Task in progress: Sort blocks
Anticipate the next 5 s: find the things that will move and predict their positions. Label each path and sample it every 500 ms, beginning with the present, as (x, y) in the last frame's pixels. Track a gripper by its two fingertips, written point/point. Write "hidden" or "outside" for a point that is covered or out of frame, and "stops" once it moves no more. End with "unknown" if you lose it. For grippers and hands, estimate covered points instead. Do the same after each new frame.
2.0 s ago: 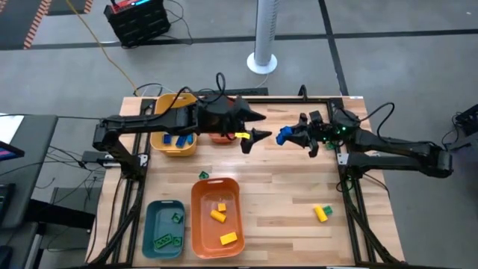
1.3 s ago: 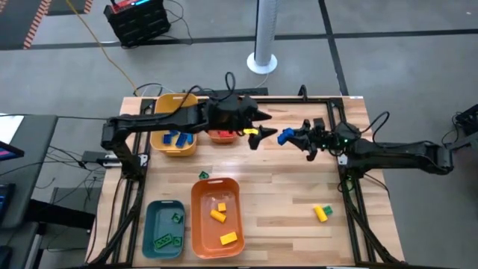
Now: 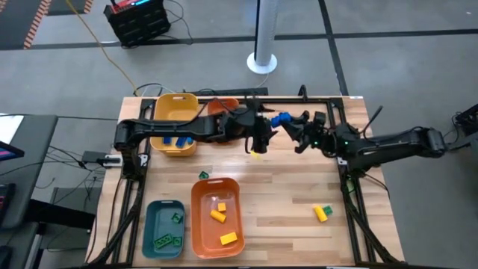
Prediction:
blue block: (280, 120) (278, 120) (278, 118) (258, 110) hidden (183, 129) (187, 134) stops
robot's left gripper: (275, 111)/(278, 131) (275, 111)/(279, 124) (275, 113)/(276, 118) (258, 109)/(260, 113) (188, 109)/(191, 112) (174, 129)/(177, 132) (173, 129)/(180, 135) (197, 91)/(203, 100) (214, 98)/(221, 107) (226, 95)/(233, 104) (226, 92)/(232, 104)
robot's right gripper: (280, 120)/(281, 117) (277, 120)/(278, 117) (275, 121)/(278, 116) (282, 127)/(290, 116) (279, 139)/(289, 129) (279, 139)/(289, 130) (279, 141)/(289, 132) (305, 160)/(313, 149) (315, 151)/(324, 142) (323, 151)/(333, 143) (329, 151)/(338, 142)

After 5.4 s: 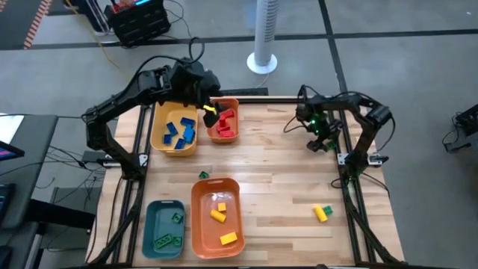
small green brick: (330, 145) (325, 151) (328, 150) (331, 150) (333, 157) (334, 162) (334, 163) (334, 163) (334, 163) (332, 161) hidden
robot's left gripper: (224, 96)/(228, 108) (225, 98)/(229, 110) (226, 99)/(230, 112) (227, 103)/(231, 115) (228, 103)/(231, 115) (228, 104)/(231, 116) (230, 106)/(233, 119) (230, 109)/(232, 122) (229, 110)/(231, 123) (226, 111)/(227, 124) (231, 101)/(233, 112)
robot's right gripper: (328, 152)/(337, 143) (317, 156)/(325, 147) (327, 155)/(333, 145) (329, 155)/(332, 149) (330, 159)/(333, 147) (330, 167)/(334, 155) (333, 170)/(337, 158) (335, 172)/(338, 159) (334, 171)/(337, 159) (335, 167)/(336, 162) (297, 158)/(300, 154)

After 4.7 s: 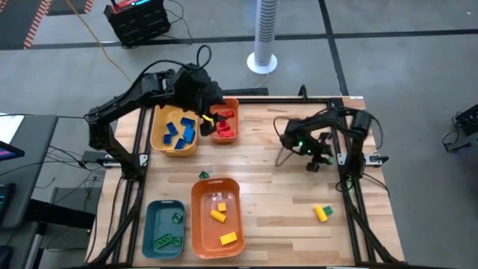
small green brick: (330, 160) hidden hidden hidden (266, 130) hidden hidden hidden hidden hidden hidden
robot's left gripper: (226, 105)/(227, 118) (240, 108)/(240, 120) (256, 114)/(254, 127) (265, 119)/(262, 135) (273, 123)/(270, 137) (272, 127)/(270, 134) (261, 118)/(260, 123) (208, 166)/(207, 170) (172, 197)/(173, 202) (166, 216)/(168, 221) (168, 217)/(171, 224)
robot's right gripper: (332, 164)/(334, 159) (280, 145)/(283, 143) (268, 133)/(268, 131) (269, 128)/(267, 127) (268, 130)/(267, 130) (268, 130)/(267, 130) (274, 121)/(272, 120) (280, 123)/(283, 120) (278, 129)/(281, 124) stops

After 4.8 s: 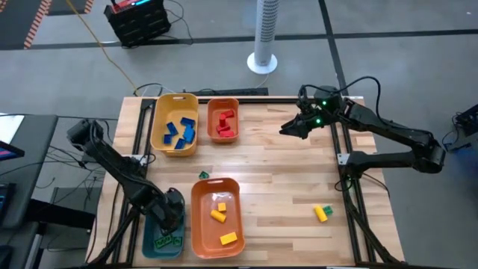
robot's left gripper: (166, 216)/(169, 221) (170, 218)/(174, 226) (171, 222)/(176, 230) (177, 205)/(183, 216) (188, 164)/(188, 177) (198, 149)/(191, 160) (225, 114)/(229, 126) (233, 109)/(240, 119) (241, 113)/(241, 127) (240, 121)/(238, 132) (229, 119)/(228, 130)
robot's right gripper: (279, 132)/(281, 127) (279, 131)/(281, 127) (279, 132)/(281, 127) (279, 133)/(281, 127) (278, 136)/(280, 128) (279, 134)/(283, 127) (296, 175)/(298, 164) (300, 185)/(308, 176) (301, 192)/(314, 189) (310, 213)/(324, 210) (313, 220)/(327, 216)

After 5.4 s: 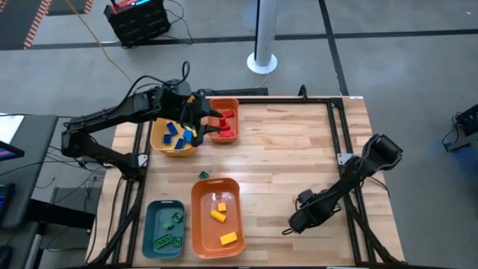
yellow cylinder block: hidden hidden hidden hidden (284, 188) (283, 183) (283, 179) (282, 170) (276, 160) (268, 150) (264, 138)
robot's left gripper: (223, 117)/(223, 129) (220, 119)/(219, 130) (218, 118)/(217, 130) (215, 119)/(215, 130) (215, 115)/(216, 126) (215, 115)/(216, 126) (214, 115)/(216, 126) (220, 114)/(220, 123) (227, 110)/(229, 117) (231, 100)/(232, 107) (252, 115)/(250, 125)
robot's right gripper: (310, 220)/(323, 215) (300, 213)/(313, 208) (297, 195)/(309, 188) (294, 184)/(304, 176) (288, 197)/(292, 185) (283, 189)/(288, 177) (285, 185)/(288, 175) (285, 176)/(286, 172) (272, 165)/(274, 162) (264, 155)/(266, 152) (260, 144)/(261, 141)

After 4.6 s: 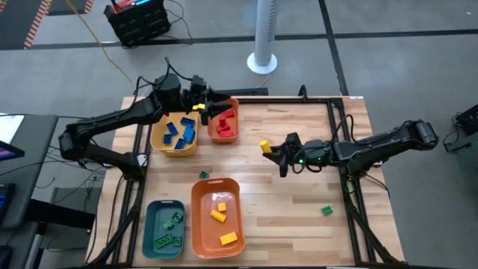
yellow cylinder block: (266, 148) (263, 136) (264, 129) (264, 127) (264, 126) (264, 124) (245, 119) (227, 158) (218, 188) hidden hidden
robot's left gripper: (232, 98)/(233, 106) (256, 120)/(254, 129) (265, 119)/(267, 131) (263, 115)/(268, 127) (266, 117)/(271, 129) (268, 121)/(269, 126) (252, 111)/(254, 116) (217, 168)/(216, 173) (225, 201)/(228, 206) (233, 204)/(237, 209) (222, 200)/(226, 205)
robot's right gripper: (263, 154)/(265, 150) (260, 141)/(261, 138) (260, 135)/(262, 131) (261, 132)/(263, 129) (261, 132)/(263, 128) (260, 133)/(263, 126) (264, 135)/(270, 127) (293, 139)/(301, 135) (285, 140)/(291, 134) (280, 145)/(285, 138) (284, 143)/(288, 135)

